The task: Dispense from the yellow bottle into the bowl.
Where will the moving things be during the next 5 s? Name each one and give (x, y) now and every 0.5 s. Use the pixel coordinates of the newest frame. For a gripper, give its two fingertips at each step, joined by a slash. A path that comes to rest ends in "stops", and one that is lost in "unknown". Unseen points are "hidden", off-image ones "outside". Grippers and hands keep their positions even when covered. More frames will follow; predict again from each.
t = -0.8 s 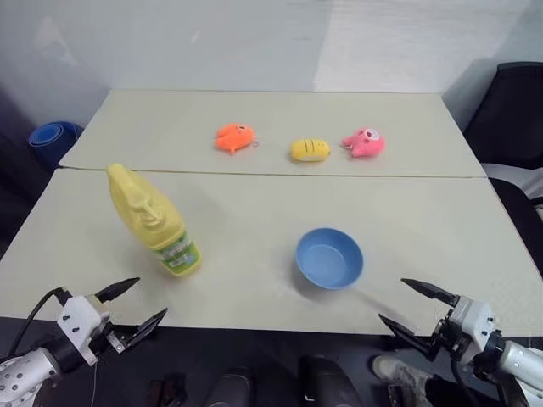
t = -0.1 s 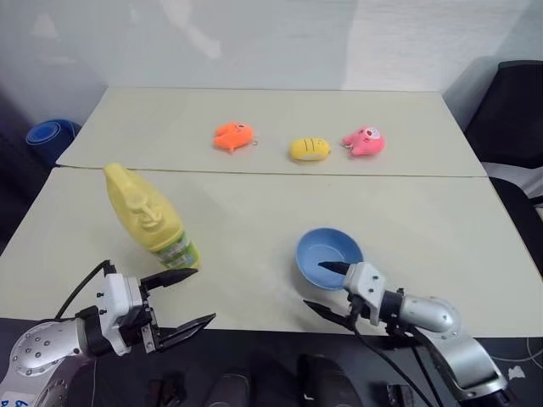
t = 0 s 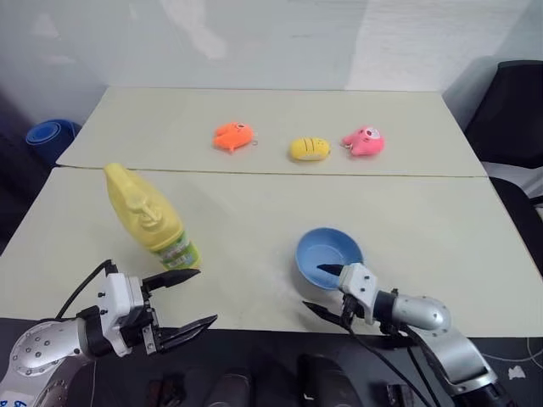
blue bowl: (329, 259) (327, 250) (273, 237) (220, 225) (199, 227) (195, 231) (182, 232) (181, 234) (180, 236) (205, 234) (269, 226)
yellow bottle pump head: (141, 208) (138, 209) (132, 208) (126, 208) (119, 209) (119, 209) (120, 210) (122, 216) (124, 222) (124, 222) (122, 218)
left gripper: (201, 270)/(218, 315) (196, 264)/(216, 306) (158, 209)/(169, 232) (120, 153)/(123, 158) (132, 162)/(135, 167) (122, 160)/(126, 165) (140, 172)/(143, 177) (141, 180)/(144, 185) (142, 188)/(145, 192) (135, 207)/(139, 211) (120, 248)/(123, 252)
right gripper: (316, 266)/(302, 301) (312, 269)/(305, 275) (273, 262)/(269, 271) (233, 255)/(233, 268) (215, 257)/(216, 270) (213, 261)/(216, 275) (204, 263)/(208, 276) (203, 263)/(206, 277) (202, 263)/(204, 279) (223, 259)/(224, 274) (277, 248)/(275, 261)

